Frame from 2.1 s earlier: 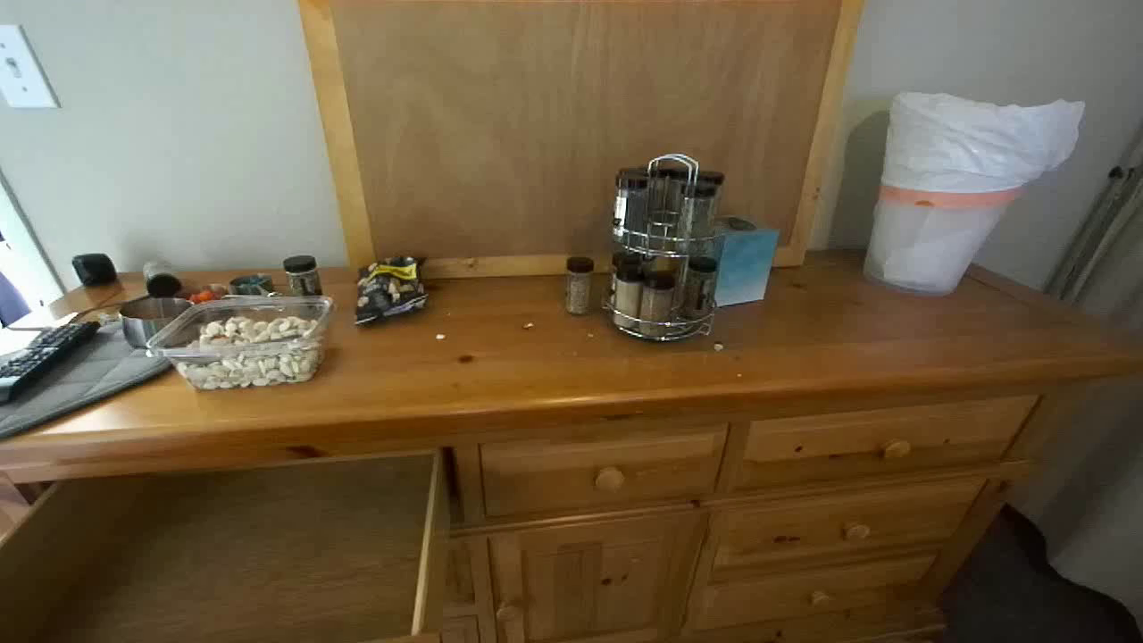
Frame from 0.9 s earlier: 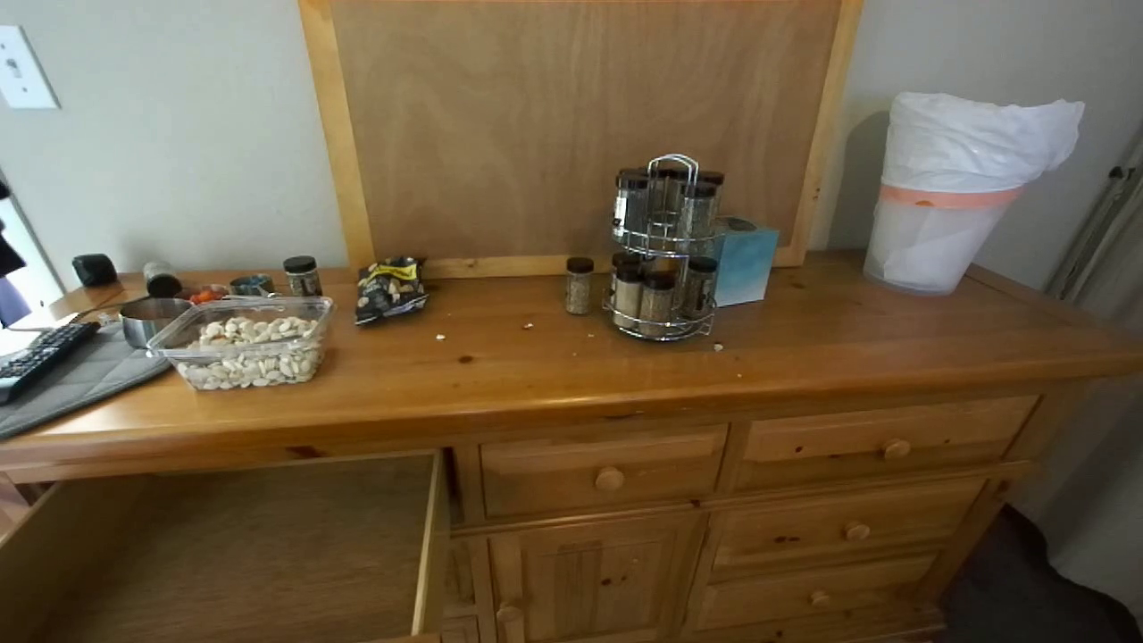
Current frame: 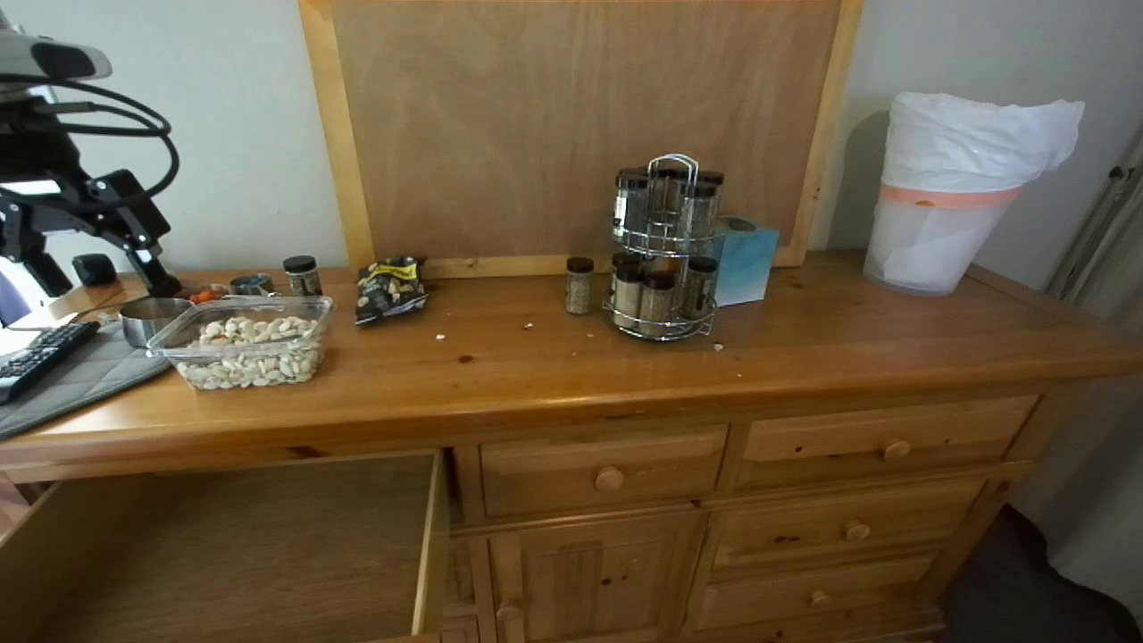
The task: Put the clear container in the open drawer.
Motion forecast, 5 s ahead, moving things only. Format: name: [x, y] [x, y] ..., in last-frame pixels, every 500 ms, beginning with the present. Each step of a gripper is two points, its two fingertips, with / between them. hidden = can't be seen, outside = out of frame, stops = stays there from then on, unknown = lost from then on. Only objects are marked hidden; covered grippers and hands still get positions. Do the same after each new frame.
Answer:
clear plastic container of nuts: [245, 345] [245, 345] [245, 345] [245, 345] [245, 345] [245, 345] [245, 345] [245, 345] [237, 344] [227, 343] [217, 344]
gripper: [155, 284]/[67, 293] [168, 291]/[88, 299] [173, 294]/[96, 302] [178, 295]/[102, 303] [189, 311]/[114, 320] [198, 318]/[143, 329] [194, 324]/[171, 329] [201, 329]/[174, 334] [201, 333]/[172, 338] [180, 339]/[156, 342] [161, 348]/[131, 351]

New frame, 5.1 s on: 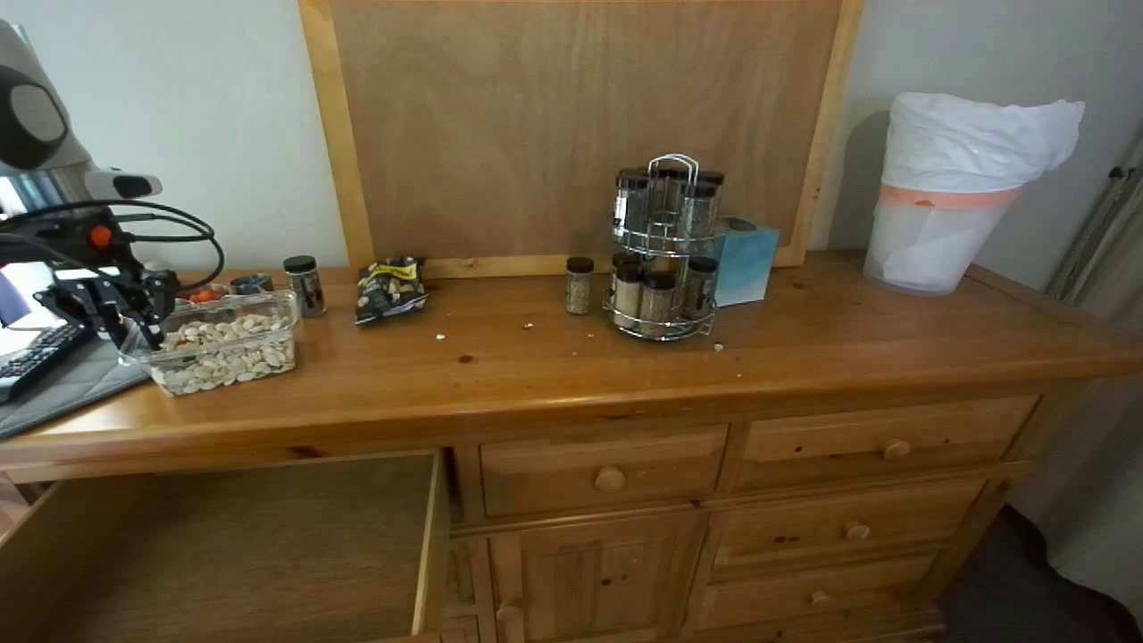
clear plastic container of nuts: [214, 345] [201, 350] [190, 360] [173, 376] [161, 384] [149, 392] [111, 400] [123, 446] [134, 518] [144, 572] [152, 581]
gripper: [160, 349]/[133, 353] [152, 353]/[146, 354] [145, 360]/[139, 361] [116, 363]/[112, 364] [112, 371]/[108, 372] [104, 375]/[101, 376] [56, 383]/[52, 384] [53, 427]/[50, 428] [89, 499]/[86, 500] [103, 566]/[101, 567] [103, 567]/[100, 567]

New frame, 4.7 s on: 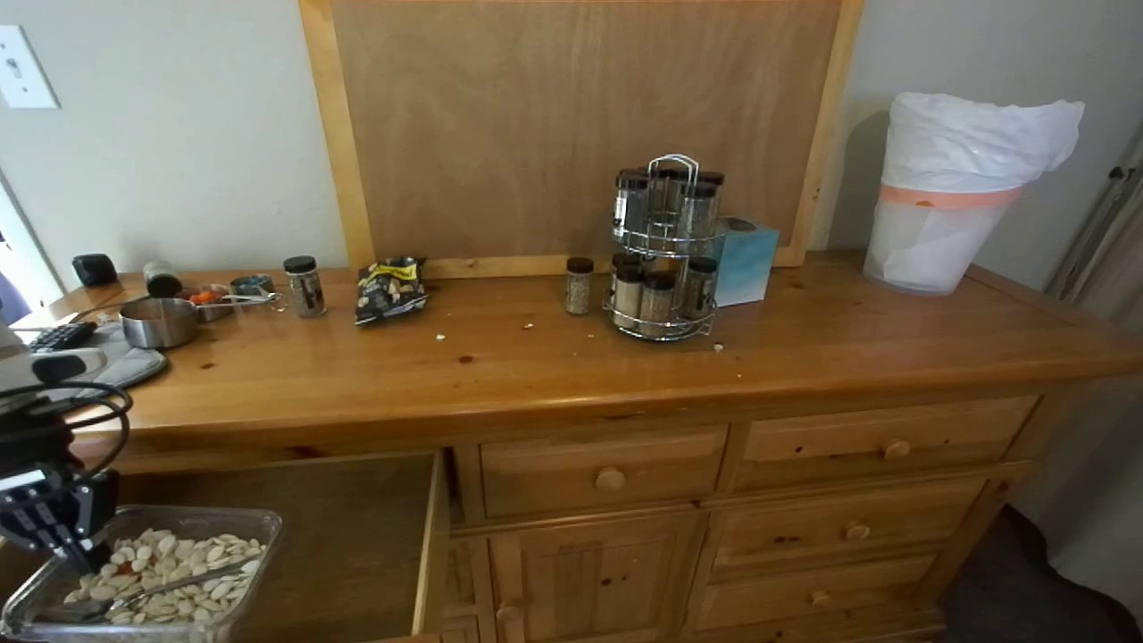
clear plastic container of nuts: [148, 581] [153, 581] [180, 582] [208, 584] [233, 585] [241, 579] [249, 579] [254, 583] stops
gripper: [103, 566]/[100, 567] [108, 567]/[106, 567] [140, 572]/[138, 573] [162, 593]/[159, 593] [185, 582]/[183, 583] [196, 572]/[193, 573] [188, 593]/[186, 594] [195, 599]/[193, 600] [208, 596]/[191, 604] [206, 590]/[155, 611] [177, 586]/[110, 603]

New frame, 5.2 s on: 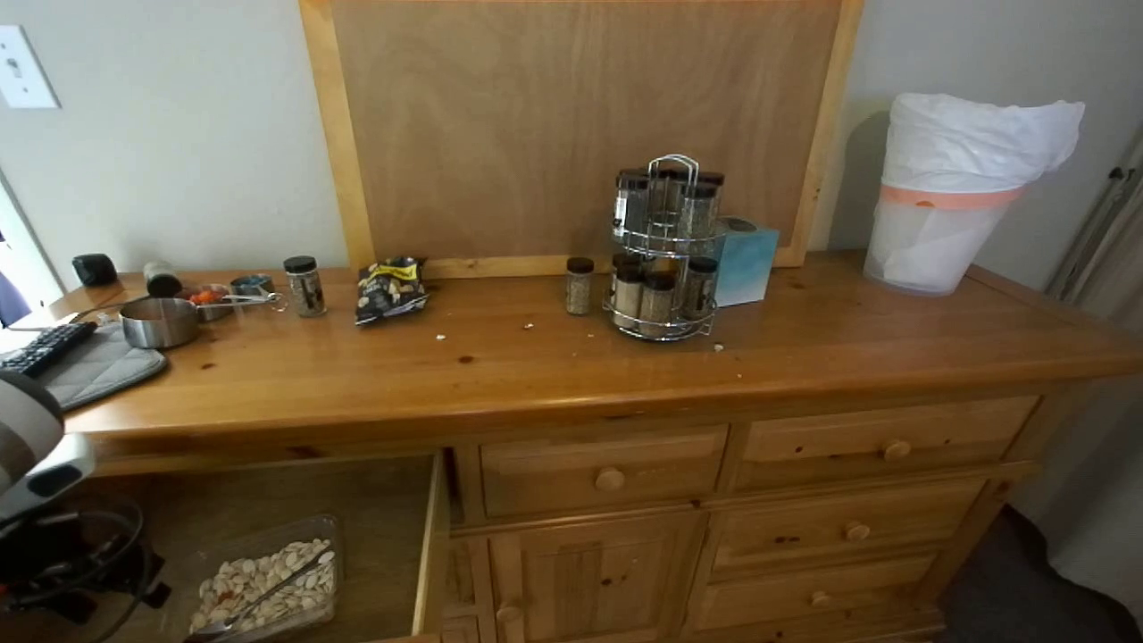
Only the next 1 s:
gripper: [162, 599]/[94, 612] [156, 604]/[84, 611] [228, 592]/[140, 603]

